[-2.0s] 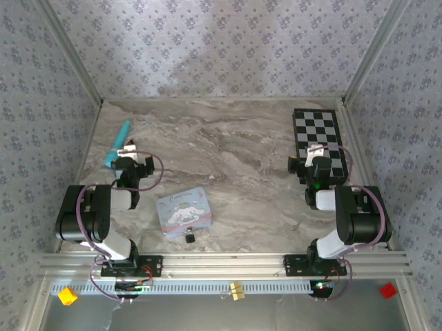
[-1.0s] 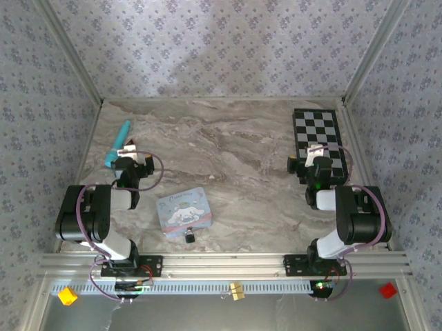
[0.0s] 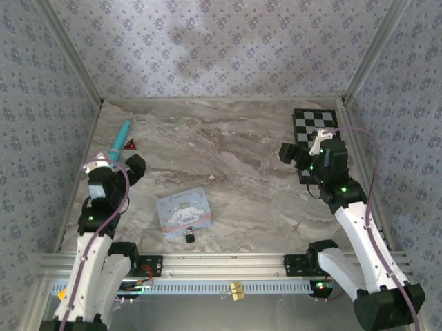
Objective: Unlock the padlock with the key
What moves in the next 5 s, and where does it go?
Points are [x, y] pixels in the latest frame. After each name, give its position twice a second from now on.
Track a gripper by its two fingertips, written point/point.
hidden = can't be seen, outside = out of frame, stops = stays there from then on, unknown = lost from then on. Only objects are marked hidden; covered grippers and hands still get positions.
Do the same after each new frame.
robot's left gripper: [118, 172]/[137, 157] [164, 184]/[181, 179] [163, 184]/[183, 180] [159, 184]/[179, 180] [154, 184]/[175, 180] [153, 186]/[174, 182] [152, 187]/[173, 184] [154, 187]/[175, 184] stops
robot's right gripper: [285, 146]/[309, 150] [284, 184]/[306, 195] [287, 216]/[301, 224] [289, 219]/[299, 223] [290, 222]/[297, 225] [289, 224]/[297, 229] [291, 225]/[296, 228] [290, 225]/[295, 229] [290, 226]/[292, 228] [288, 221]/[288, 221] [285, 221]/[285, 222]

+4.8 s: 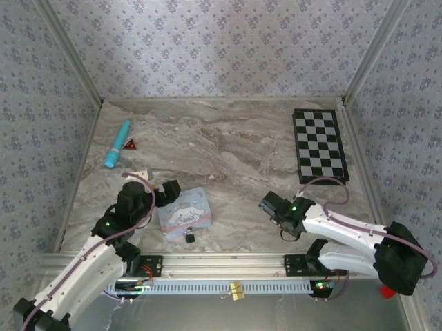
robot's left gripper: [156, 187]/[176, 182] [156, 187]/[176, 182] [156, 186]/[176, 182] [156, 186]/[176, 182] [156, 187]/[177, 182] [156, 187]/[177, 182] [160, 181]/[181, 175] [182, 169]/[200, 165] [198, 174]/[211, 173] [206, 173]/[212, 172] [209, 172]/[211, 172]
robot's right gripper: [286, 220]/[286, 220] [284, 221]/[288, 224] [282, 218]/[293, 227] [287, 222]/[293, 228] [289, 223]/[293, 227] [290, 222]/[291, 223] [267, 192]/[267, 192] [216, 179]/[216, 179] stops

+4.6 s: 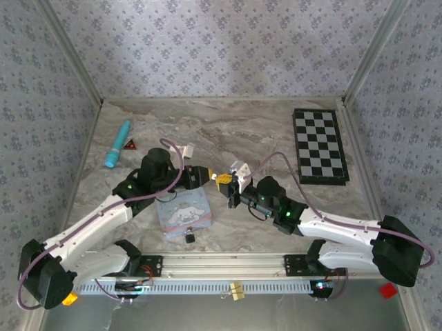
small metal key: [213, 177] [211, 175] [209, 174] [207, 173] [213, 171] [219, 168] [223, 166] [227, 165] [230, 163] [253, 163] [262, 181]
robot's left gripper: [207, 173]/[212, 173] [210, 171]/[211, 171] [210, 170]/[210, 170] [204, 168]/[205, 168] [211, 168]/[211, 168] [217, 163]/[217, 163] [221, 161]/[221, 161] [225, 159]/[225, 159] [230, 157]/[230, 158] [186, 160]/[203, 157] [148, 207]/[175, 203]
robot's right gripper: [217, 179]/[217, 179] [216, 180]/[216, 180] [216, 179]/[216, 179] [222, 182]/[231, 174] [217, 184]/[222, 175] [219, 172]/[220, 167] [224, 168]/[224, 165] [226, 165]/[227, 163] [232, 163]/[232, 163] [257, 165]/[257, 165] [262, 181]/[262, 181]

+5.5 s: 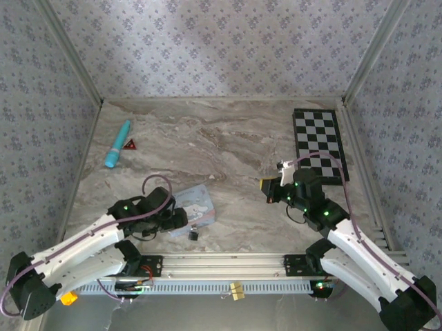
small metal key: [260, 181] [258, 183] [257, 185] [257, 186] [258, 189] [258, 189] [257, 190] [257, 190] [256, 190] [252, 192] [246, 195]
small black padlock: [193, 234] [212, 206] hidden hidden hidden hidden hidden hidden hidden hidden hidden
light blue cartoon tin box: [188, 210] [202, 185] [204, 171] [203, 159] [202, 151] [201, 150] [200, 149] [198, 148] [198, 148] [198, 150] [200, 154]
robot's left gripper: [158, 227]/[182, 221] [179, 206]/[201, 197] [182, 166]/[203, 159] [193, 165]/[216, 164] [207, 173]/[223, 170] [206, 174]/[219, 169] [200, 169]/[208, 165] [200, 167]/[205, 165] [199, 167]/[205, 165] [200, 167]/[205, 165] [199, 168]/[202, 168]
robot's right gripper: [261, 181]/[261, 181] [259, 184]/[259, 184] [257, 186]/[257, 185] [257, 187]/[257, 187] stops

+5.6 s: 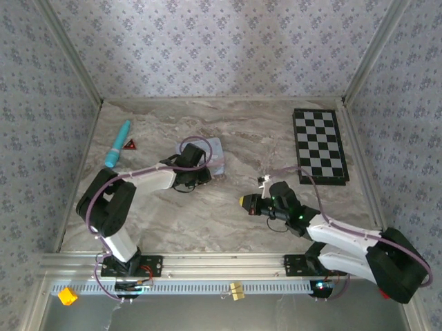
small metal key: [240, 199] [231, 197] [226, 194] [223, 191] [220, 189] [218, 187] [217, 186] stops
robot's right gripper: [241, 200]/[241, 200] [234, 196]/[235, 196] [222, 196]/[222, 196] [221, 192]/[221, 192] [222, 188]/[222, 188] [220, 187]/[220, 187] [219, 186]/[219, 186] stops

